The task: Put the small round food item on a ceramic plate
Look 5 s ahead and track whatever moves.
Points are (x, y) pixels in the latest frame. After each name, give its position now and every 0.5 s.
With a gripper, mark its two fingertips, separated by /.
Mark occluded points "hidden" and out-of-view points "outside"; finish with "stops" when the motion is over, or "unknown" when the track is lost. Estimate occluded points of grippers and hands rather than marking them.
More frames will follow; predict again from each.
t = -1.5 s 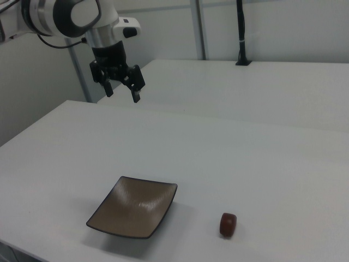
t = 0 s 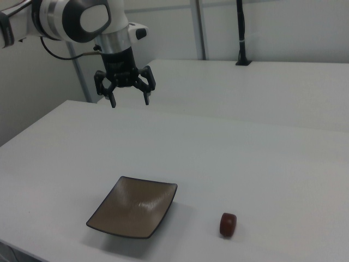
small dark red food item: (228, 225) (228, 225) (228, 225) (228, 225) (228, 225) (228, 225) (228, 225) (228, 225) (226, 225) (222, 220) (199, 194)
gripper: (147, 104)/(116, 106) (148, 105)/(118, 107) (174, 114)/(143, 116) (208, 135)/(177, 137) (222, 165)/(191, 164) (230, 190)/(200, 188) (238, 214)/(208, 212) (244, 224)/(214, 222) (236, 228)/(222, 227) (229, 227)/(224, 226) (209, 199)/(204, 198)

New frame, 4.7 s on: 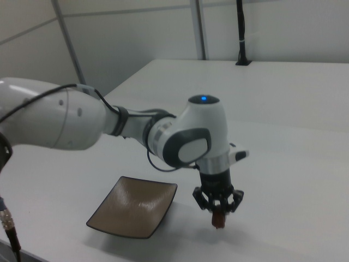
small dark red food item: (219, 217) (188, 184) (156, 175) (127, 169) (130, 186) (133, 199) (136, 205) (139, 211) stops
gripper: (225, 220)/(220, 219) (192, 186)/(187, 185) (150, 170)/(145, 168) (133, 175)/(128, 174) (134, 193)/(129, 192) (141, 206)/(137, 205) (145, 211)/(137, 210) (152, 200)/(128, 195) (147, 140)/(125, 136) (127, 104)/(104, 98) (129, 100)/(105, 95)

